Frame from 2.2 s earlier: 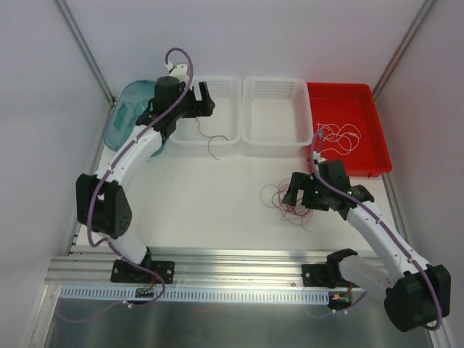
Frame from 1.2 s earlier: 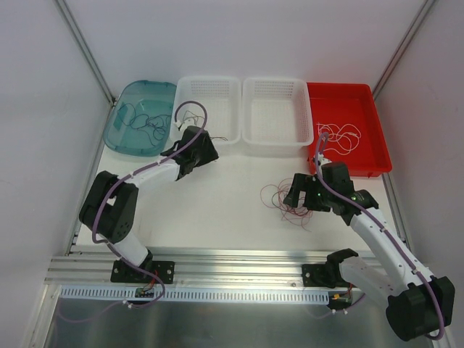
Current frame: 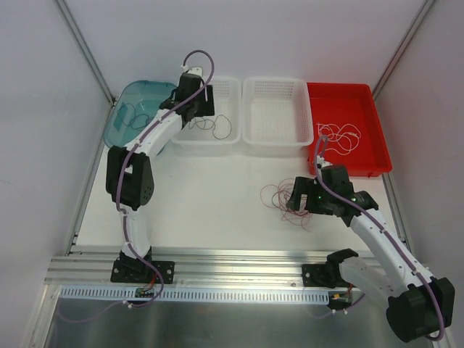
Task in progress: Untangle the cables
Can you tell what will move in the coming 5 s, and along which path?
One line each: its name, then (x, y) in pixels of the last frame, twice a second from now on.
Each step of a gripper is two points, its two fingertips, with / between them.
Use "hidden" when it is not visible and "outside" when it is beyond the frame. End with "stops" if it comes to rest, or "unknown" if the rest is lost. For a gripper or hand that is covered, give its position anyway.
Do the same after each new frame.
dark brown cable: (289, 202) (284, 201) (271, 196) (270, 196) (270, 196) (270, 197) (268, 200) (253, 205) (209, 201) (150, 199) (170, 190)
pink cable: (288, 203) (285, 203) (277, 202) (275, 202) (275, 202) (274, 203) (271, 208) (263, 208) (275, 199) (298, 201) (306, 202)
pink cable: (289, 204) (285, 204) (277, 203) (275, 203) (275, 203) (274, 204) (271, 208) (264, 210) (277, 199) (301, 202) (304, 203)
pink cable: (289, 204) (285, 204) (277, 203) (275, 203) (275, 203) (274, 204) (271, 208) (264, 210) (277, 199) (301, 202) (302, 202)
robot's left gripper: (194, 109)/(211, 108) (186, 120)/(212, 120) (196, 188)/(218, 186) (203, 192)/(225, 187) (249, 178)/(269, 177) (264, 188)/(266, 188) (258, 196)/(259, 196) (234, 201)/(235, 201) (184, 194)/(184, 194) (136, 182)/(136, 181) (150, 175)/(150, 174)
robot's right gripper: (288, 205)/(310, 208) (294, 204)/(318, 208) (261, 215)/(283, 214) (263, 199)/(287, 198) (296, 194)/(320, 202) (286, 198)/(307, 206) (271, 200)/(290, 207) (284, 206)/(284, 206) (311, 196)/(311, 196) (329, 179)/(329, 179) (301, 191)/(318, 195)

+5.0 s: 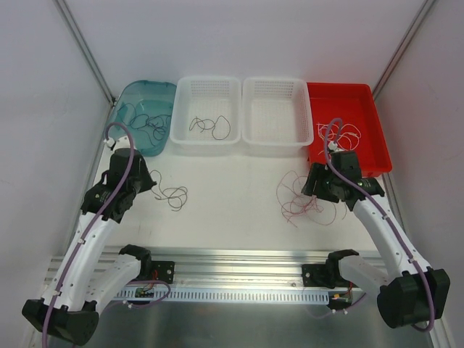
dark brown cable: (170, 194) (173, 142) (198, 85) (199, 107) (199, 114) stops
pink cable: (306, 202) (306, 202) (306, 202) (305, 203) (292, 202) (270, 201) (251, 199) (253, 200) (255, 198) (261, 174) (266, 149)
pink cable: (304, 203) (304, 204) (304, 204) (304, 205) (292, 209) (269, 214) (249, 218) (251, 219) (251, 219) (242, 219) (219, 213)
pink cable: (302, 202) (302, 202) (302, 202) (302, 204) (289, 208) (267, 213) (248, 218) (249, 219) (248, 221) (237, 217) (213, 207)
robot's left gripper: (149, 176)/(149, 176) (162, 113)/(163, 113) (182, 51)/(183, 51) (184, 97)/(208, 94) (191, 170)/(215, 173) (185, 196)/(207, 194) (205, 205)/(227, 206) (222, 219)/(244, 218) (228, 221)/(237, 220) (223, 218)/(229, 217) (192, 204)/(197, 201)
robot's right gripper: (303, 191)/(318, 195) (295, 191)/(318, 195) (295, 193)/(319, 196) (299, 195)/(323, 198) (283, 208)/(306, 210) (233, 205)/(255, 200) (266, 196)/(286, 193) (239, 187)/(256, 183) (243, 183)/(243, 183) (282, 120)/(282, 120) (325, 95)/(325, 95)

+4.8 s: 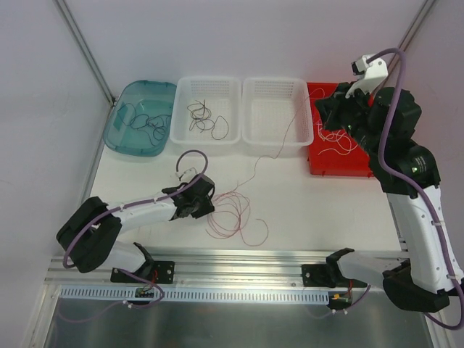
pink cable: (266, 156) (280, 150) (323, 161) (328, 171) (307, 181) (300, 202) (301, 205) (301, 208) (300, 210) (293, 153) (283, 106)
pink cable: (235, 219) (207, 210) (190, 208) (183, 207) stops
pink cable: (229, 214) (201, 203) (184, 202) (178, 202) stops
robot's left gripper: (208, 211)/(213, 209) (176, 203)/(181, 199) (151, 198)/(156, 194) (137, 188)/(155, 177) (135, 189)/(160, 181) (139, 187)/(163, 180) (140, 188)/(165, 181) (142, 188)/(166, 181) stops
robot's right gripper: (317, 100)/(317, 100) (352, 91)/(352, 91) (380, 107)/(380, 107) (346, 150)/(346, 150) (313, 140)/(313, 140) (304, 200)/(304, 200) (299, 197)/(311, 198) (298, 196)/(315, 195) (303, 205)/(303, 205) (300, 156)/(300, 156) (296, 94)/(296, 94)

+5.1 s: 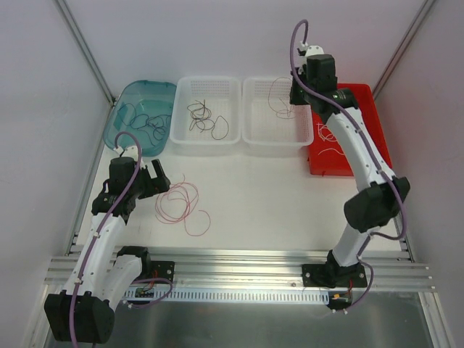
pink cable: (282, 101) (273, 120) stops
pink cable: (183, 207) (183, 207) (183, 207) (183, 207) (196, 207) (204, 214) (206, 210) (227, 169) (230, 174) (231, 182) (236, 195)
pink cable: (178, 202) (178, 202) (178, 202) (178, 202) (192, 201) (202, 206) (203, 203) (213, 171) (214, 176) (215, 184) (221, 197)
robot's left gripper: (145, 187)/(168, 181) (146, 187)/(170, 181) (155, 192)/(176, 186) (164, 198)/(177, 191) (199, 198)/(199, 198) (201, 207)/(201, 207) (197, 206)/(198, 205) (149, 187)/(150, 187) (131, 178)/(132, 177) (146, 174)/(147, 174) (173, 153)/(174, 153)
robot's right gripper: (293, 94)/(293, 94) (275, 107)/(294, 107) (243, 175)/(261, 168) (213, 190)/(227, 183) (224, 202)/(238, 195) (217, 195)/(228, 191) (222, 197)/(222, 197) (296, 155)/(296, 155) (331, 151)/(331, 151) (309, 164)/(309, 164) (292, 142)/(292, 142)

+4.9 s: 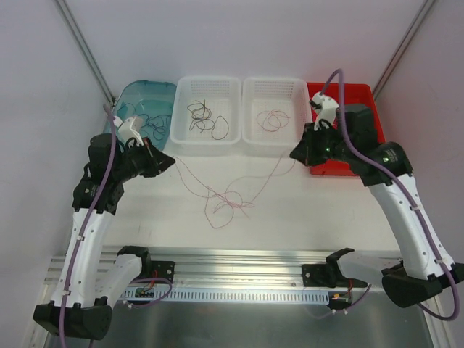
pink cable: (236, 194) (236, 200) (236, 206) (236, 207) (236, 207) (236, 207) (238, 206) (243, 202) (247, 199) (249, 200) (246, 208)
pink cable: (221, 196) (220, 200) (214, 203) (211, 204) (211, 204) (211, 203) (205, 202) (190, 200) (175, 199) (166, 199) (171, 202)
robot's left gripper: (174, 158)/(174, 158) (167, 167)/(168, 167) (164, 193)/(181, 188) (189, 206)/(206, 202) (210, 211)/(226, 207) (215, 209)/(215, 208) (212, 203)/(213, 203) (211, 202)/(211, 202) (167, 185)/(168, 185) (141, 189)/(142, 189) (171, 196)/(171, 196)
robot's right gripper: (292, 154)/(292, 154) (290, 162)/(290, 162) (279, 190)/(292, 188) (248, 207)/(263, 203) (253, 220)/(268, 220) (257, 222)/(265, 222) (248, 220)/(257, 220) (249, 224)/(253, 223) (296, 202)/(296, 202) (340, 193)/(340, 193) (290, 199)/(306, 198)

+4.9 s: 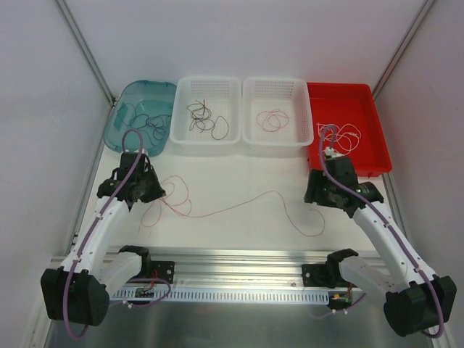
pink cable: (246, 207) (245, 208) (245, 208) (245, 208) (247, 208) (249, 209) (254, 207) (263, 201) (262, 200) (249, 207) (249, 207)
pink cable: (167, 201) (179, 204) (180, 205) (181, 207) (185, 206) (190, 205) (193, 201) (194, 192) (187, 190) (174, 195) (178, 193)
robot's left gripper: (164, 193)/(165, 193) (185, 200)/(185, 200) (188, 202)/(188, 202) (189, 202)/(189, 202) (188, 201)/(189, 201) (183, 200)/(184, 200) (166, 195)/(167, 195) (156, 182)/(156, 182) (125, 181)/(126, 181) (136, 185)/(139, 183) (140, 204)/(159, 192)
robot's right gripper: (306, 197)/(322, 200) (240, 216)/(252, 204) (209, 232)/(218, 219) (201, 229)/(209, 217) (203, 229)/(207, 224) (214, 226)/(214, 226) (250, 194)/(250, 194) (303, 165)/(303, 165) (335, 158)/(335, 158) (282, 184)/(285, 183) (227, 216)/(236, 207)

